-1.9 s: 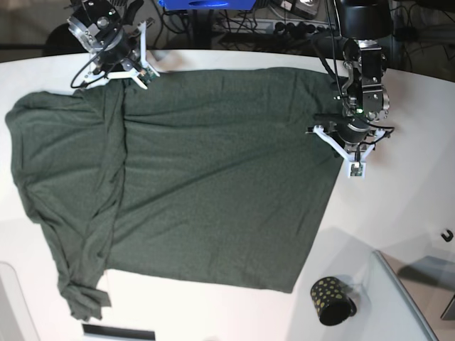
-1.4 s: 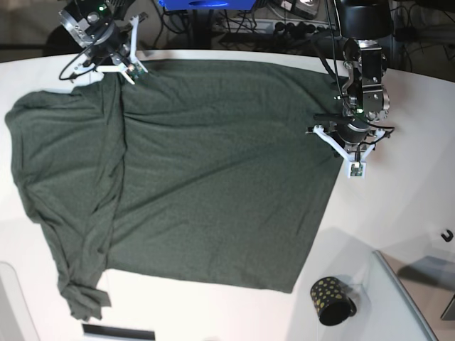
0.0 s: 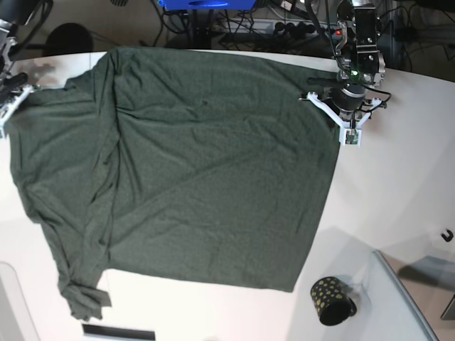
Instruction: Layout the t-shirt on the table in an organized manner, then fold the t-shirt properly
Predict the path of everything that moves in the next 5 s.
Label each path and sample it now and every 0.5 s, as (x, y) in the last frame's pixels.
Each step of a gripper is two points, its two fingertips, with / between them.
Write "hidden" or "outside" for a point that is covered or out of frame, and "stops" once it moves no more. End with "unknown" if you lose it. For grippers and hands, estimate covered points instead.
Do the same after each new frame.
robot's left gripper: (332, 125)/(332, 125) (333, 123)/(332, 123) (352, 136)/(351, 136) (390, 115)/(390, 115) (389, 115)/(389, 115) (388, 116)/(388, 116) (387, 118)/(387, 118) (388, 125)/(388, 125) stops
robot's right gripper: (19, 112)/(16, 113) (1, 99)/outside (60, 174)/(56, 176) (103, 242)/(84, 244) (113, 228)/(96, 230) (102, 218)/(96, 219) (110, 218)/(109, 218) (183, 185)/(182, 185) (139, 198)/(122, 210) (129, 175)/(112, 186) (125, 165)/(125, 165)

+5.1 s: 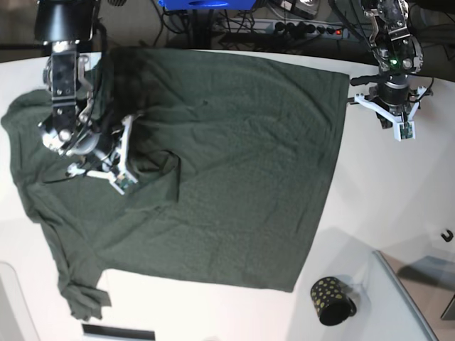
robot's left gripper: (385, 125)/(385, 125) (380, 137)/(380, 137) (368, 152)/(368, 152) (362, 147)/(362, 147) (386, 132)/(386, 132) (386, 131)/(385, 131) (389, 132)/(389, 132) (390, 132)/(390, 132) (389, 134)/(389, 135) (389, 134)/(389, 134) (416, 112)/(416, 112)
robot's right gripper: (133, 161)/(132, 161) (191, 116)/(191, 116) (143, 149)/(133, 157) (152, 180)/(126, 200) (162, 179)/(141, 194) (151, 194)/(149, 196) (221, 199)/(219, 201) (273, 184)/(272, 188) (209, 186)/(199, 208) (177, 133)/(167, 153) (244, 166)/(233, 185)

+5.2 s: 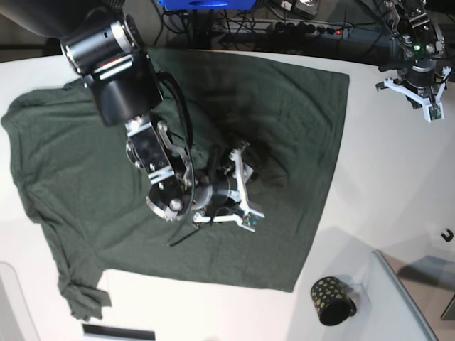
robot's left gripper: (417, 104)/(417, 104) (384, 131)/(384, 131) (297, 172)/(285, 172) (281, 180)/(262, 179) (272, 178)/(261, 177) (275, 179)/(275, 179) (302, 150)/(302, 150) (308, 134)/(308, 134) (386, 97)/(385, 97) (393, 93)/(393, 93) (393, 94)/(393, 94)
robot's right gripper: (259, 176)/(247, 194) (257, 170)/(244, 187) (148, 192)/(131, 206) (135, 178)/(118, 190) (134, 178)/(117, 190) (135, 174)/(118, 186) (153, 149)/(137, 164) (197, 151)/(183, 170) (240, 151)/(227, 169) (254, 149)/(241, 166) (247, 150)/(244, 155)

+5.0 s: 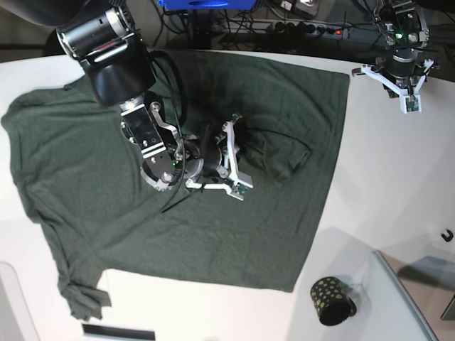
robot's left gripper: (393, 94)/(393, 94) (393, 94)/(393, 94) (394, 95)/(394, 95) (395, 98)/(395, 98) (395, 99)/(394, 99) (395, 99)/(394, 99) (394, 110)/(394, 110) (393, 104)/(393, 104) stops
robot's right gripper: (247, 150)/(244, 155) (249, 153)/(249, 153) (241, 175)/(241, 175) (196, 242)/(196, 242) (249, 161)/(249, 162) (258, 174)/(252, 184) (173, 164)/(162, 175) (164, 149)/(154, 158) (154, 154)/(143, 163) (155, 152)/(144, 161) (157, 152)/(152, 156)

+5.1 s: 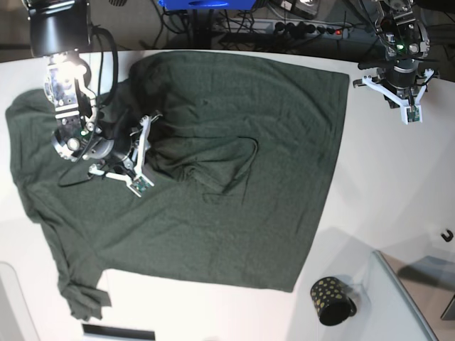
robot's right gripper: (160, 155)/(154, 160) (160, 147)/(152, 154) (163, 130)/(152, 139) (162, 131)/(151, 141) (156, 136)/(153, 139) (157, 133)/(156, 134) (158, 122)/(158, 123) (161, 86)/(160, 87) (157, 120)/(147, 130) (213, 208)/(203, 215) (220, 205)/(210, 210)

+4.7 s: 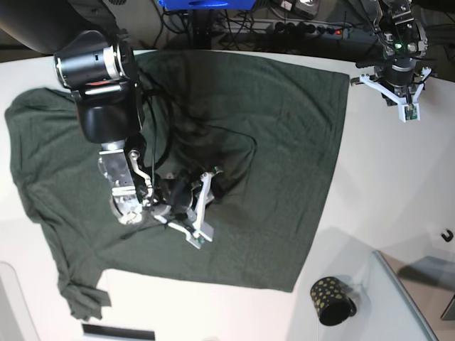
robot's right gripper: (224, 196)/(214, 202) (213, 208)/(202, 213) (199, 207)/(188, 211) (210, 200)/(200, 203) (208, 200)/(197, 204) (207, 216)/(196, 220) (205, 207)/(194, 210) (209, 205)/(198, 208) (211, 200)/(200, 203) (212, 200)/(201, 203) (208, 200)/(207, 200)

